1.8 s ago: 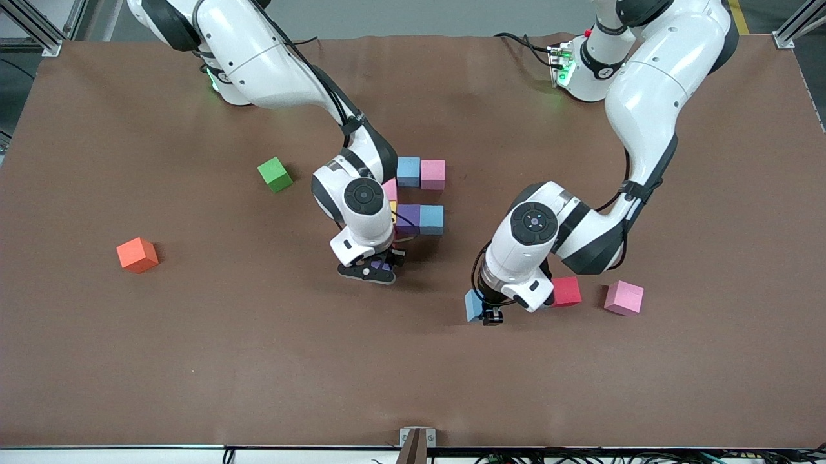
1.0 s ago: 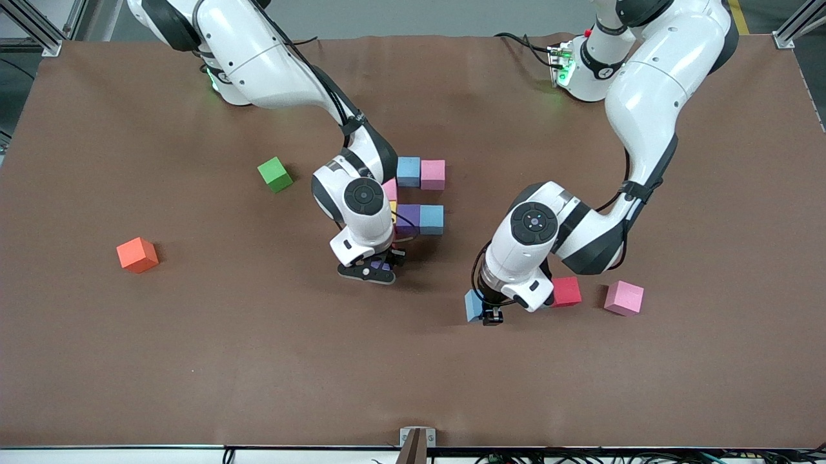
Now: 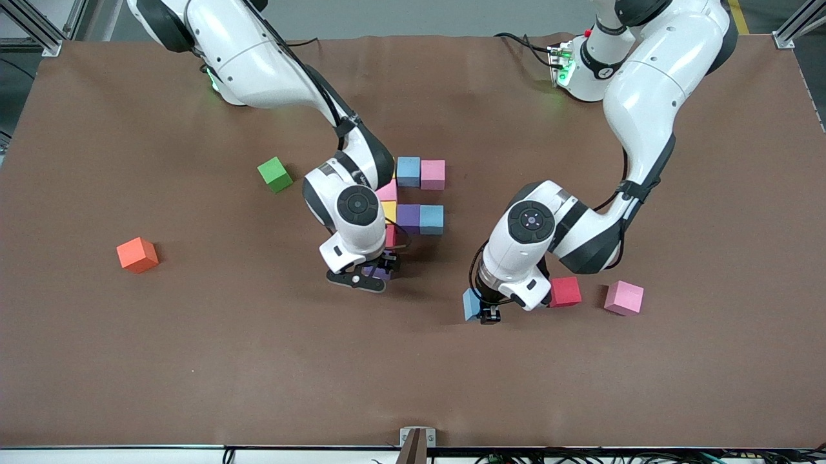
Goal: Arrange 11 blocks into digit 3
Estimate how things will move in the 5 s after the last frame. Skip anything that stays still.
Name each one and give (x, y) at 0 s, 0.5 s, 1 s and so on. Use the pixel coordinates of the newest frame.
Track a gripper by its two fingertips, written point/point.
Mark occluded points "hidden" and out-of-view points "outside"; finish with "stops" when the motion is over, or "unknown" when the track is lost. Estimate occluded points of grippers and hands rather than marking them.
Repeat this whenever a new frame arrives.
light blue block: (476, 304) (465, 297) (440, 280) (420, 268) (413, 266) stops
robot's left gripper: (481, 317)/(479, 294) (470, 310)/(468, 287) (440, 289)/(439, 267) (419, 278)/(420, 257) (413, 277)/(415, 257) (408, 276)/(410, 256) (405, 276)/(407, 255) (413, 289)/(416, 257) (443, 287)/(445, 250) (540, 304)/(538, 265) (603, 302)/(599, 264)
robot's right gripper: (353, 263)/(388, 270) (302, 268)/(340, 275) (273, 271)/(312, 276) (266, 276)/(303, 280) (299, 270)/(334, 272) (315, 268)/(349, 270) (319, 267)/(353, 270) (323, 265)/(357, 268) (328, 263)/(362, 266) stops

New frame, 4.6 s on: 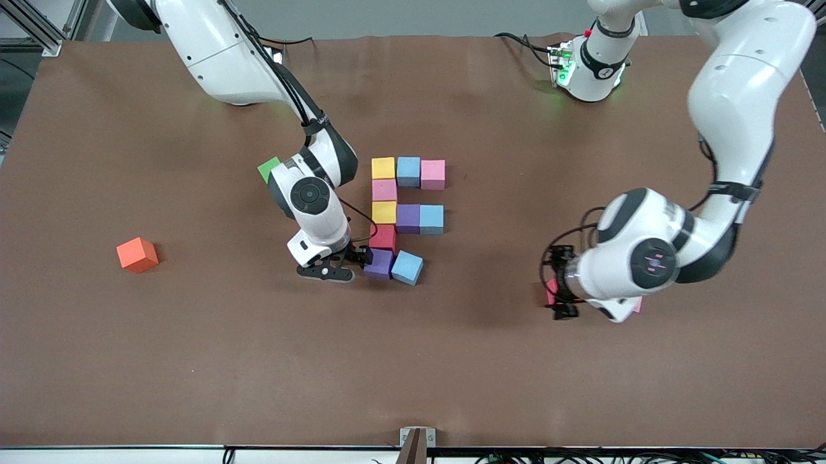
red block: (563, 291) (563, 291) (563, 291) (561, 293) (561, 292) (546, 290) (508, 285) (471, 283) (446, 281) (435, 277) (431, 274)
robot's left gripper: (553, 306)/(550, 266) (602, 300)/(598, 262) (585, 301)/(579, 264) (573, 306)/(567, 271) (573, 309)/(568, 274) (564, 302)/(561, 280) (513, 296)/(513, 273) (469, 292)/(472, 270) (446, 292)/(450, 271) (435, 287)/(439, 266) (433, 285)/(435, 264)
robot's right gripper: (329, 262)/(362, 266) (332, 262)/(365, 265) (330, 262)/(363, 265) (318, 263)/(352, 265) (295, 265)/(330, 266) (273, 266)/(309, 268) (234, 256)/(273, 261) (230, 252)/(270, 257) (264, 264)/(302, 266) (303, 262)/(338, 265) (315, 256)/(348, 261)

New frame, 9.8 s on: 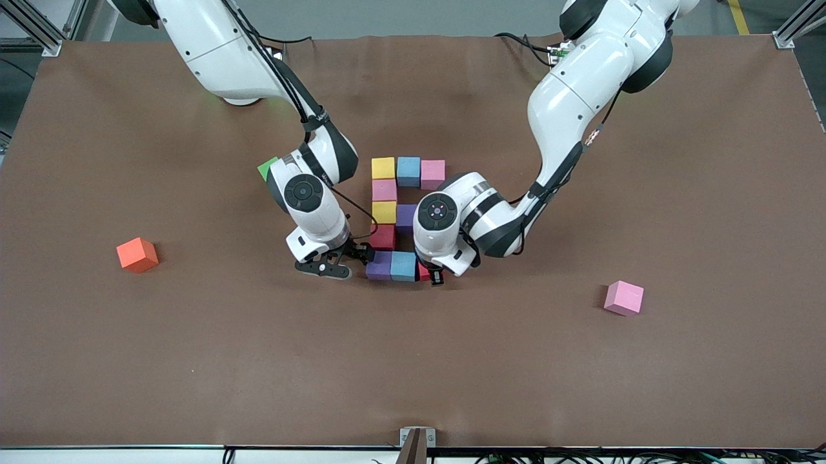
robot's left gripper: (435, 278)/(431, 257) (434, 280)/(432, 259) (434, 280)/(432, 259) (433, 280)/(432, 259) (431, 279)/(430, 259) (430, 279)/(429, 259) (428, 287)/(426, 255) (443, 287)/(442, 250) (513, 288)/(525, 252) (580, 273)/(612, 251) (634, 252)/(680, 248)
robot's right gripper: (332, 257)/(365, 262) (332, 257)/(365, 262) (332, 257)/(365, 262) (332, 257)/(365, 262) (332, 257)/(365, 262) (332, 257)/(365, 262) (332, 257)/(365, 262) (333, 257)/(365, 262) (332, 258)/(364, 262) (318, 260)/(351, 264) (254, 263)/(290, 264)

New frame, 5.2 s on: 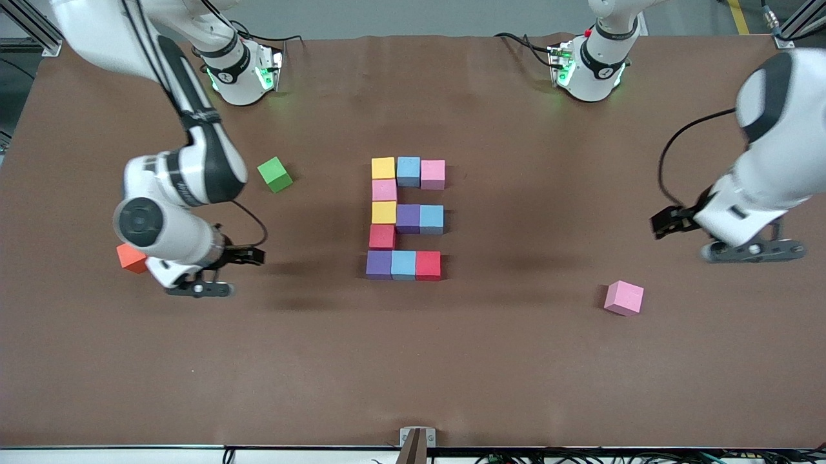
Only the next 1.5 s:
robot's left gripper: (659, 235)/(709, 233) (713, 193)/(770, 192) (721, 185)/(779, 184) (719, 185)/(777, 184)
robot's right gripper: (220, 260)/(257, 261) (145, 222)/(190, 224) (85, 218)/(134, 219) (47, 213)/(98, 216)

